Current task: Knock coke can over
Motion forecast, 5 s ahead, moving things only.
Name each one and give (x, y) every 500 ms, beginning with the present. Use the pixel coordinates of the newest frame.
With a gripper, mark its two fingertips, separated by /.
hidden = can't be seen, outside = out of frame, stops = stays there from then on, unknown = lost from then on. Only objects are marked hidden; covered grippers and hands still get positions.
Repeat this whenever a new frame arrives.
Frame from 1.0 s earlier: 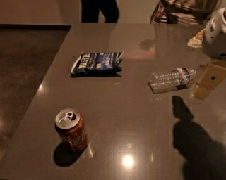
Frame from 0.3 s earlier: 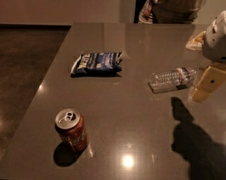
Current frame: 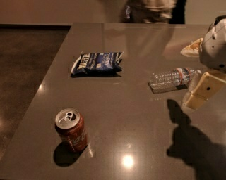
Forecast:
red coke can: (72, 130) (72, 130) (72, 130) (72, 130) (72, 130) (72, 130) (72, 130) (72, 130) (71, 129) (77, 117) (95, 102)
robot gripper: (181, 52)/(185, 111) (169, 66)/(173, 127) (157, 78)/(161, 141) (130, 83)/(132, 151) (103, 89)/(102, 161) (86, 97)/(86, 170) (78, 100)/(76, 173) (70, 103)/(67, 167) (59, 110)/(55, 147) (65, 100)/(62, 134) (84, 85)/(82, 118)

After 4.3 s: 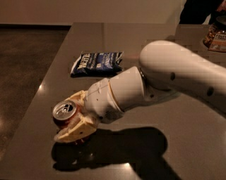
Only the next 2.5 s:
red coke can: (71, 123) (89, 107) (107, 91) (127, 82) (143, 84) (147, 95)
robot gripper: (59, 105)/(55, 139) (78, 90)/(75, 123) (96, 75)/(96, 107) (115, 67)/(120, 98) (127, 71)/(137, 102) (131, 84)/(144, 112)

